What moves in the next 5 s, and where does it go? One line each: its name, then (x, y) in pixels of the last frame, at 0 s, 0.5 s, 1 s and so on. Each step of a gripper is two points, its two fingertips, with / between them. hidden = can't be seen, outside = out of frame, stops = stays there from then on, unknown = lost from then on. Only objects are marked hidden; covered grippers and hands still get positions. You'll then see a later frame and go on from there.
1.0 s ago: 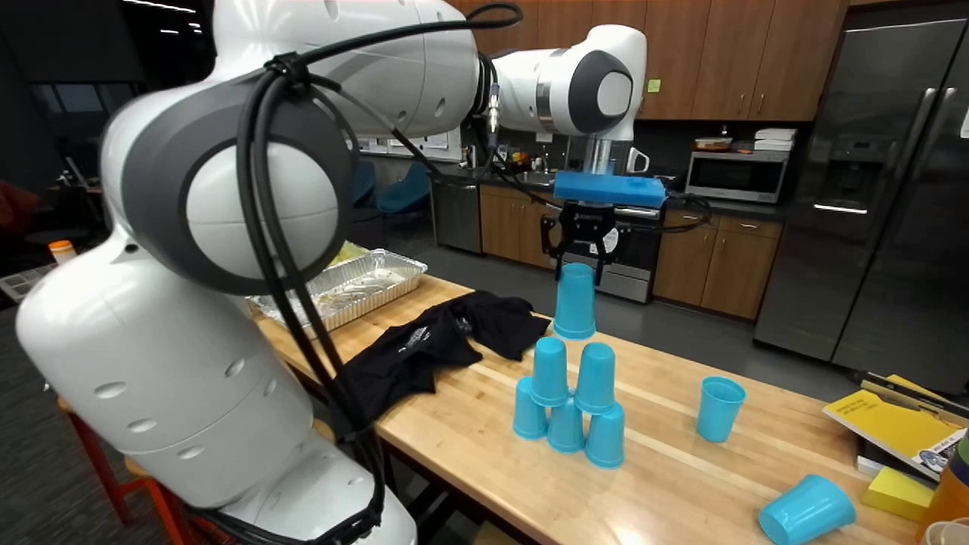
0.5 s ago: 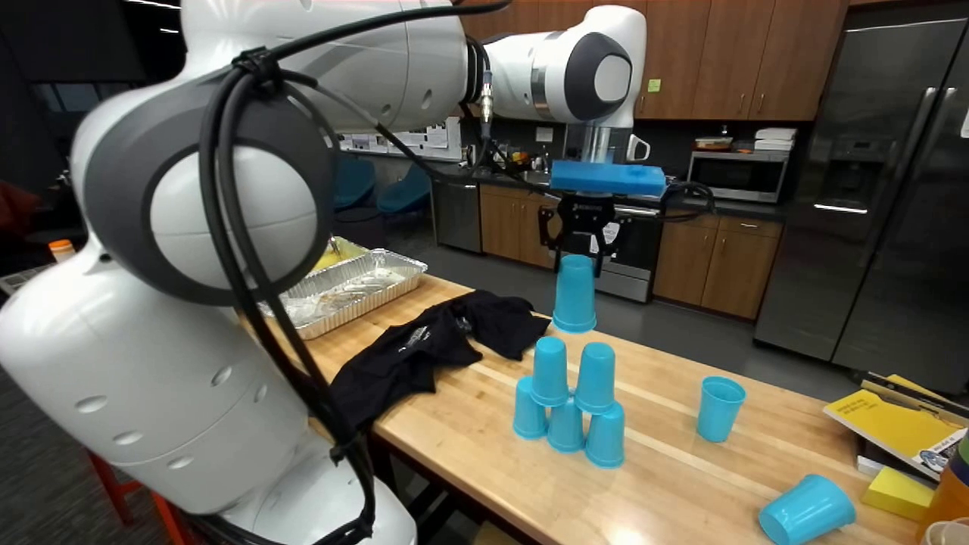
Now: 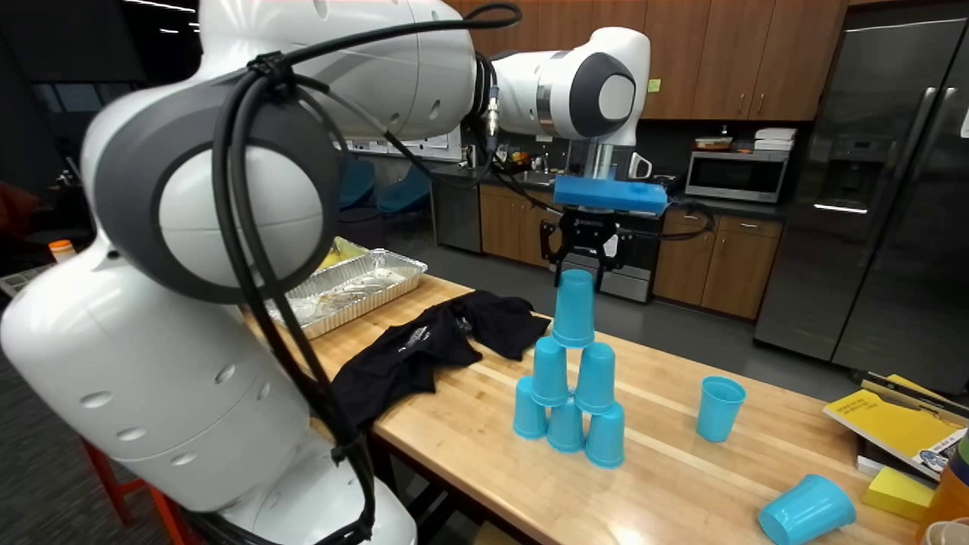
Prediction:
gripper: (594, 293)/(558, 288) (597, 302)/(562, 297) (598, 305)/(563, 300) (598, 304)/(564, 299) (607, 300)/(557, 294) (609, 299)/(556, 292) (609, 300)/(557, 294) (605, 279)/(554, 275) (606, 253)/(553, 252) (625, 244)/(569, 241) (657, 254)/(596, 248)

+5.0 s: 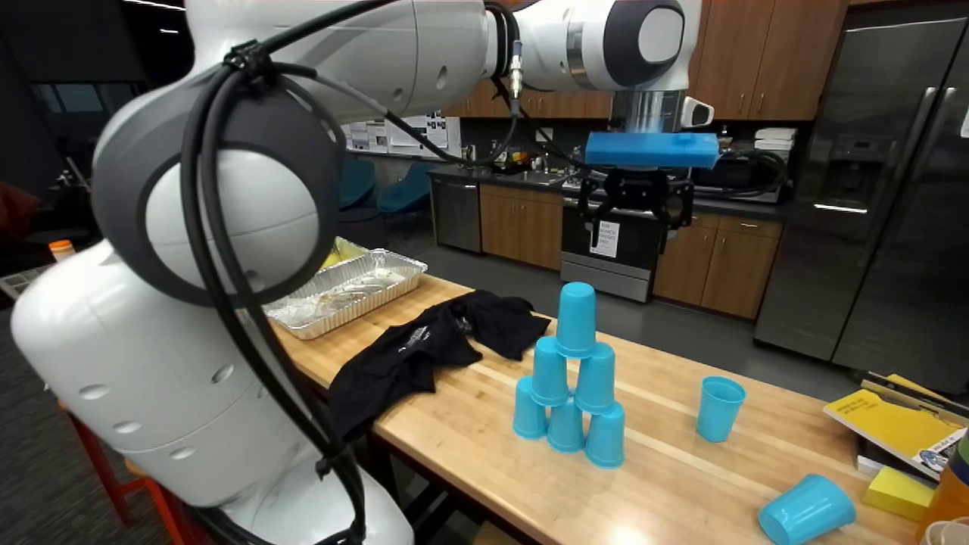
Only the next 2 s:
gripper: (657, 254)/(596, 248) (676, 262)/(613, 253) (686, 272)/(621, 260) stops

